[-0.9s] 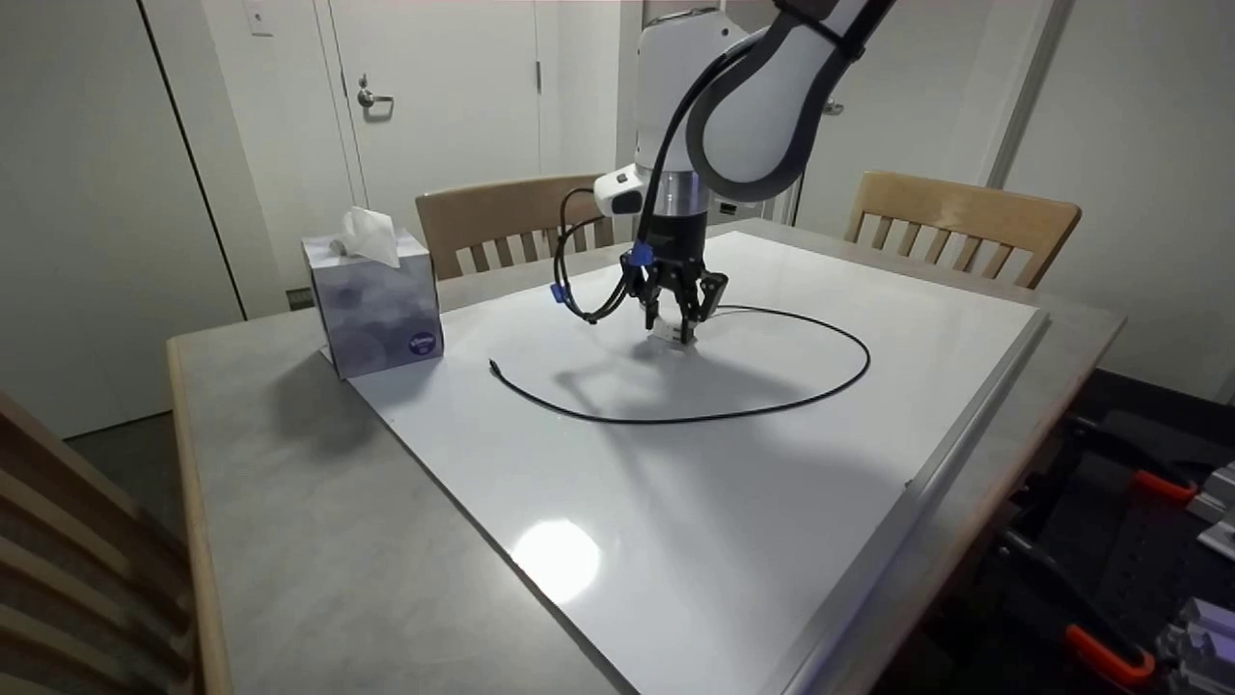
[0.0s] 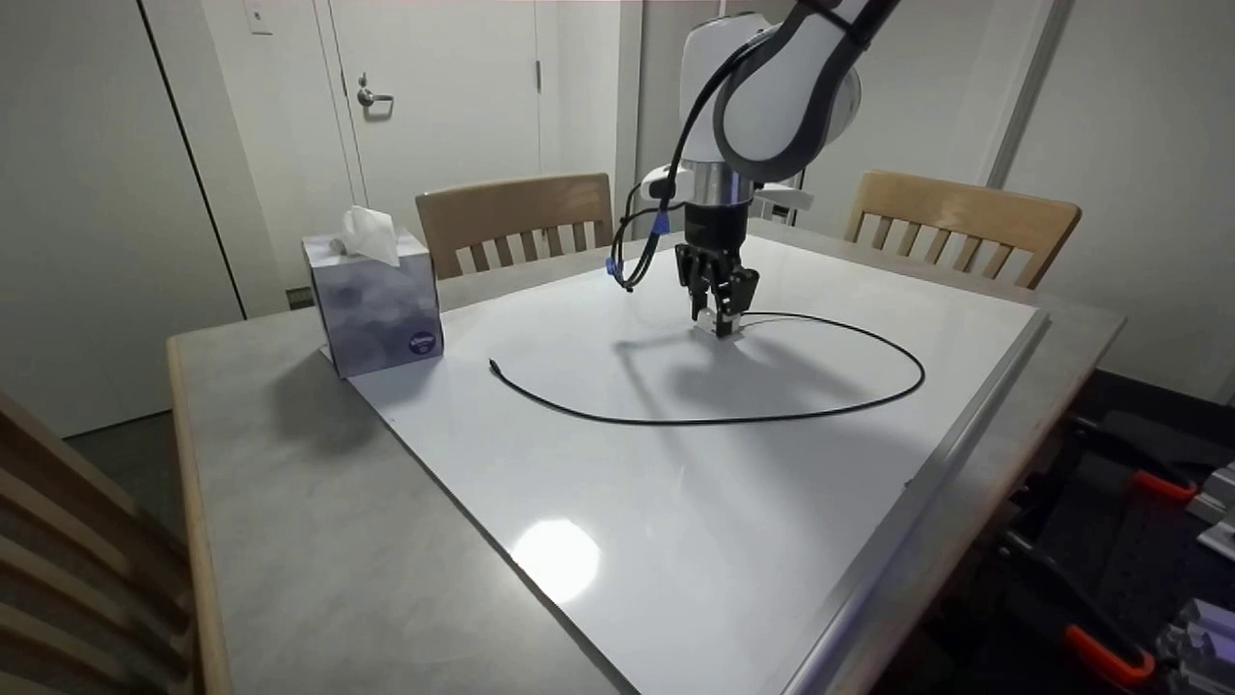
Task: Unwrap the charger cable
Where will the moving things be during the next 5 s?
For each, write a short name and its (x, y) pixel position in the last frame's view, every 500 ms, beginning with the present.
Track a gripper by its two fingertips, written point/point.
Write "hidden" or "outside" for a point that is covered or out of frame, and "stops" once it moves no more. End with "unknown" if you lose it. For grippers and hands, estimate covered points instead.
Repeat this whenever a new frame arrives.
white charger block: (718, 320) (734, 314) (750, 307) (768, 302) (795, 305) (842, 299) (843, 299) (862, 284) (882, 277) (907, 289) (920, 286)
black charger cable: (776, 417) (785, 420) (795, 423) (807, 427) (826, 438) (832, 444) (834, 444) (828, 448) (819, 450) (815, 452) (808, 452)
gripper: (699, 320)/(722, 334) (702, 318)/(722, 332) (735, 299)/(742, 315) (746, 295)/(750, 312) (785, 301)/(781, 317) (838, 295)/(826, 310) (840, 295)/(827, 310) (863, 277)/(842, 290) (892, 272)/(863, 281) (926, 289)/(894, 295) (948, 285)/(913, 289)

